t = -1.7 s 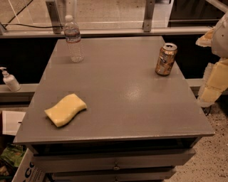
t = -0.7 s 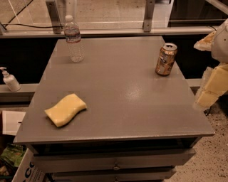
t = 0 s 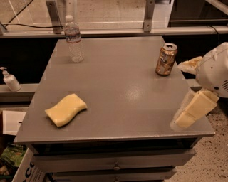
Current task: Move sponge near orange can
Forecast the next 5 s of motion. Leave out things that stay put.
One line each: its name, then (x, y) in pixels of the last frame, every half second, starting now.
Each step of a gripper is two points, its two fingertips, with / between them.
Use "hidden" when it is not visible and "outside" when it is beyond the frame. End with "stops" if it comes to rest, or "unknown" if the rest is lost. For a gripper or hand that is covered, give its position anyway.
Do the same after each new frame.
robot gripper: (174, 128)/(178, 66) (158, 137)/(164, 78) (156, 139)/(162, 80) (136, 144)/(147, 86) (108, 146)/(126, 92) (95, 143)/(117, 91) (88, 141)/(112, 89) (82, 138)/(107, 86) (74, 134)/(100, 84) (66, 133)/(94, 84) (64, 126)/(86, 89)

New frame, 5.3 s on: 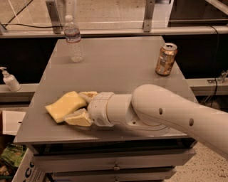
yellow sponge: (66, 107) (65, 108) (73, 105) (89, 98) (107, 89) (110, 85) (114, 82) (128, 76) (143, 71) (152, 69) (155, 72)
robot gripper: (64, 119)/(79, 94) (71, 113)/(79, 99) (82, 108)/(88, 98) (97, 102)/(102, 94) (115, 93)/(121, 87) (118, 90)/(124, 84) (120, 87)/(126, 81) (134, 81)/(140, 76) (147, 76)/(154, 71) (155, 75)/(162, 70) (159, 77)/(166, 74)

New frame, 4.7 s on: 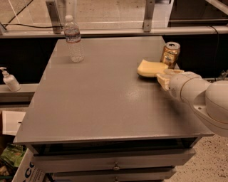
yellow sponge: (153, 70) (156, 73) (158, 75) stops
robot gripper: (157, 75)/(164, 71) (159, 79)/(167, 75) (161, 80)/(169, 77) (159, 81)/(173, 75) (153, 86)/(185, 73) (148, 87)/(196, 67) (149, 81)/(197, 60) (151, 68)/(199, 43) (151, 67)/(199, 40) (157, 66)/(204, 36) (174, 61)/(219, 25)

